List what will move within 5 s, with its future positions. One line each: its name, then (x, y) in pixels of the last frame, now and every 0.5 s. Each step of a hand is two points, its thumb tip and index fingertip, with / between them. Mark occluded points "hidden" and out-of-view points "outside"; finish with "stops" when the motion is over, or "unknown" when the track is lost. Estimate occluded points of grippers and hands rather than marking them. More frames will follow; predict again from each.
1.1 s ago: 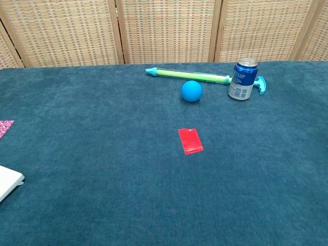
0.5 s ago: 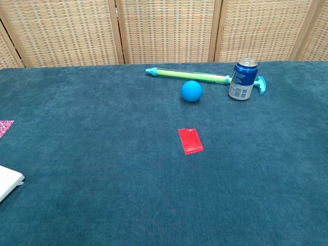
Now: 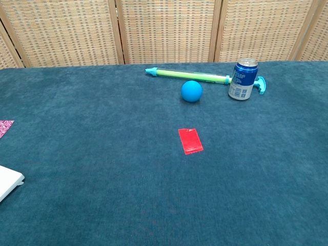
red tape strip: (191, 141) (191, 141) (191, 141) (191, 141) (191, 141) (191, 141) (191, 141) (191, 141) (190, 138) (189, 128) (190, 140)
right robot hand: outside outside (277, 125)/(254, 56) (224, 134)/(206, 72) (207, 143)/(193, 91) (203, 150)/(190, 99) (201, 155)/(189, 107) (196, 154)/(186, 109) (192, 145)/(182, 104) (194, 116)/(180, 91) (198, 124)/(184, 92)

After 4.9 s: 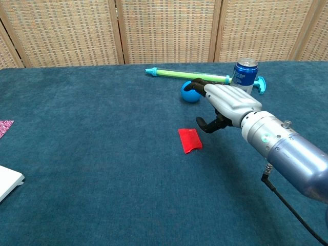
red tape strip: (190, 140) (190, 140) (190, 140) (190, 140) (190, 138) (190, 138) (190, 138) (190, 137) (190, 137) (188, 122) (196, 95)
right robot hand: (198, 118)/(184, 90) (198, 148)/(183, 99) (196, 155)/(182, 108) (193, 151)/(182, 109) (192, 147)/(183, 115) (192, 147)/(189, 135) (193, 147)/(194, 140) (193, 145)/(194, 139) (192, 143)/(193, 138) (189, 121)/(190, 116) (200, 91)/(202, 86)

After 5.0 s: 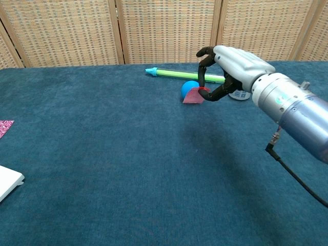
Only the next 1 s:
red tape strip: (196, 95) (211, 92) (228, 110)
right robot hand: (200, 91)/(202, 86) (224, 87)/(228, 82) (247, 104)/(252, 98)

